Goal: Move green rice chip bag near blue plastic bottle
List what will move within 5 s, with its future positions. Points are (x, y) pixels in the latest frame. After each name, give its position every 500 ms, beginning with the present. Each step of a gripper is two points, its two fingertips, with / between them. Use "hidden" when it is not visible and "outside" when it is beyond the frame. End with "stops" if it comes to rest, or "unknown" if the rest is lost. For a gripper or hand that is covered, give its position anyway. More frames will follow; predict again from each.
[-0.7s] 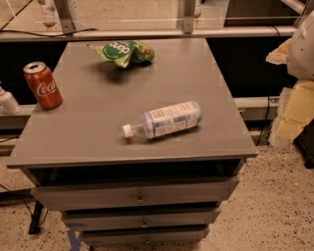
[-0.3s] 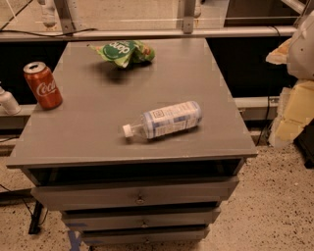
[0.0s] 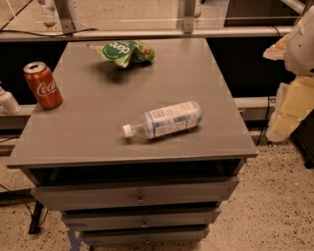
robot gripper with yellow fingers: (273, 139)/(264, 55) (239, 113)/(240, 42) (216, 99)/(225, 37) (200, 90)/(214, 35) (182, 79)/(197, 32) (162, 69)/(177, 29) (145, 68)/(162, 30) (133, 67)/(149, 31) (122, 64)/(140, 34) (127, 57)/(135, 39) (132, 54)/(135, 44)

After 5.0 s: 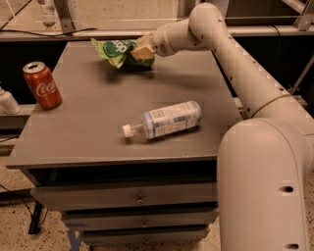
green rice chip bag: (125, 53) (138, 50) (152, 46) (161, 61) (171, 77) (173, 82) (172, 83) (171, 84) stops
robot gripper with yellow fingers: (132, 54)/(135, 44) (145, 49)/(148, 40) (158, 44)/(161, 35) (167, 59)/(171, 50) (177, 74)/(181, 66) (178, 80)/(182, 72) (177, 82)/(181, 75) (172, 88)/(184, 73) (166, 94)/(187, 71) (163, 99)/(189, 69) (161, 99)/(189, 68)

